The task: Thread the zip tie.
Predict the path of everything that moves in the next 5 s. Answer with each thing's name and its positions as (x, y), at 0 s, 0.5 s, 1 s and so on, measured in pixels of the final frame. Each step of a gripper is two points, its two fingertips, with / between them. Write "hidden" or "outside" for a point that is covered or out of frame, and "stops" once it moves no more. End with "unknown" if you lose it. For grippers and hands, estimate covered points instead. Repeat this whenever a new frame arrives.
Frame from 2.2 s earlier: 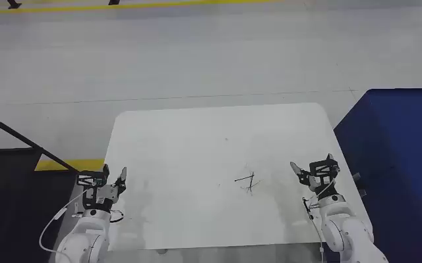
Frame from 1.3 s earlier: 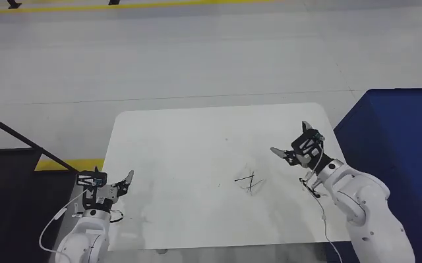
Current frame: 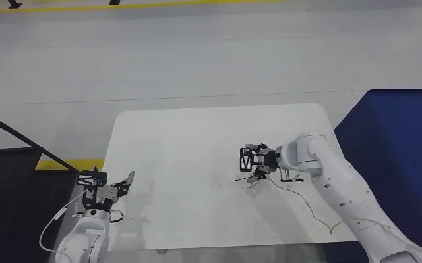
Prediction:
black zip tie: (251, 181) (251, 181) (251, 181) (250, 181) (248, 180) (248, 179) (248, 180) (245, 178) (243, 177) stops
robot's right gripper: (249, 183)/(249, 145) (251, 187)/(247, 161) (250, 185)/(247, 174) (242, 183)/(239, 175) (236, 178)/(236, 177) (248, 179)/(247, 179) (248, 177)/(248, 177) (246, 177)/(245, 173) (240, 176)/(238, 168) (242, 183)/(240, 175) (240, 183)/(239, 179)

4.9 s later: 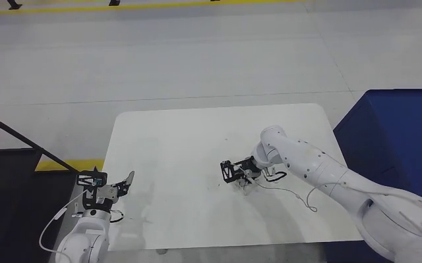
black zip tie: (244, 177) (245, 174) (245, 171) (247, 171) (251, 175) (252, 177) (250, 180) (245, 186) (239, 197) (237, 207) (237, 205)
robot's left gripper: (94, 167)/(137, 172) (94, 167)/(137, 172) (94, 167)/(137, 172) (94, 167)/(137, 172) (138, 180)/(174, 207) (141, 181)/(176, 208) (181, 183)/(207, 224) (197, 185)/(218, 226) (201, 184)/(220, 223) (221, 186)/(235, 214) (232, 199)/(232, 199)
robot's right gripper: (240, 184)/(239, 179) (240, 180)/(239, 180) (241, 178)/(241, 178) (242, 166)/(242, 166) (249, 175)/(249, 175) (249, 175)/(249, 175) (247, 176)/(247, 176) (237, 187)/(237, 186) (235, 190)/(235, 190) (232, 205)/(232, 205) (232, 205)/(232, 204)

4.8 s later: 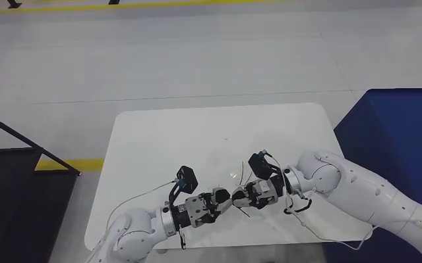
black zip tie: (237, 207) (237, 203) (236, 198) (237, 196) (239, 197) (241, 194) (253, 177) (268, 161) (275, 158) (263, 174) (246, 196)
robot's left gripper: (231, 195)/(234, 202) (232, 200)/(232, 201) (222, 189)/(223, 189) (229, 193)/(229, 193) (230, 192)/(230, 193) (231, 194)/(231, 194) (215, 179)/(227, 214) (213, 178)/(226, 217) (213, 179)/(227, 217) (193, 179)/(209, 207) (193, 179)/(209, 207)
robot's right gripper: (232, 206)/(232, 205) (232, 204)/(232, 204) (244, 214)/(233, 182) (243, 220)/(229, 185) (232, 202)/(232, 202) (233, 201)/(233, 201) (240, 188)/(240, 187) (275, 156)/(275, 156) (274, 156)/(273, 156) (257, 168)/(257, 168) (237, 210)/(236, 210)

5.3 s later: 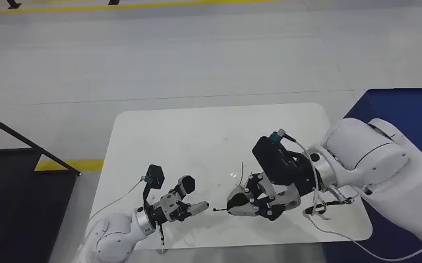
black zip tie: (236, 208) (243, 200) (245, 224) (264, 254) hidden hidden hidden hidden hidden (260, 205) (299, 154)
robot's right gripper: (229, 214)/(228, 213) (226, 203)/(225, 202) (229, 229)/(229, 227) outside outside outside outside/(228, 262) outside outside (238, 188)/(237, 188) (301, 149)/(300, 149)

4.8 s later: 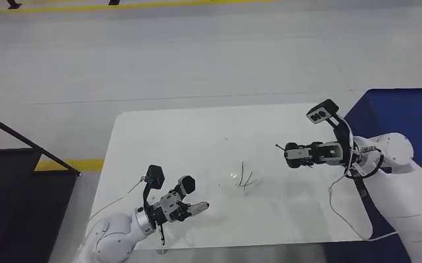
black zip tie: (293, 156) (309, 149) (320, 143) (331, 137) (340, 131) stops
robot's left gripper: (193, 179)/(209, 207) (193, 179)/(209, 207) (226, 178)/(257, 198) (222, 187)/(253, 200) (246, 162)/(283, 187) (247, 173)/(264, 181) (242, 173)/(253, 178) (241, 172)/(252, 177) (241, 174)/(249, 177) (240, 174)/(245, 176) (237, 176)/(245, 179)
robot's right gripper: (284, 156)/(284, 156) (301, 148)/(300, 148) (334, 132)/(333, 132) stops

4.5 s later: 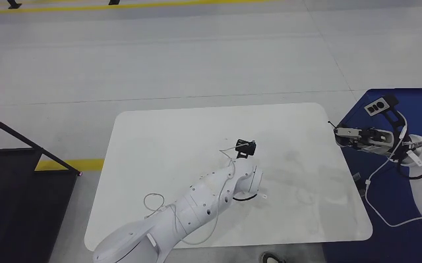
black zip tie: (340, 131) (340, 131) (340, 131) (340, 131) (340, 131) (340, 131) (340, 131) (341, 134) (339, 138) (336, 142) (326, 160)
black zip tie: hidden hidden hidden hidden hidden hidden hidden (278, 193) (282, 193) (289, 193) (297, 190)
robot's left gripper: (240, 174)/(245, 176) (237, 176)/(245, 179) (238, 177)/(244, 178) (236, 175)/(243, 176) (233, 176)/(241, 177) (241, 176)/(241, 176) (259, 175)/(260, 175) (271, 183)/(271, 183) (289, 195)/(289, 195) (291, 195)/(292, 195) (300, 192)/(300, 192)
robot's right gripper: (334, 132)/(334, 132) (334, 132)/(334, 132) (334, 132)/(334, 132) (334, 132)/(334, 132) (334, 132)/(334, 132) (334, 132)/(334, 132) (334, 132)/(334, 132) (332, 132)/(331, 132) (335, 136)/(335, 136) (329, 143)/(329, 143) (318, 162)/(318, 162)

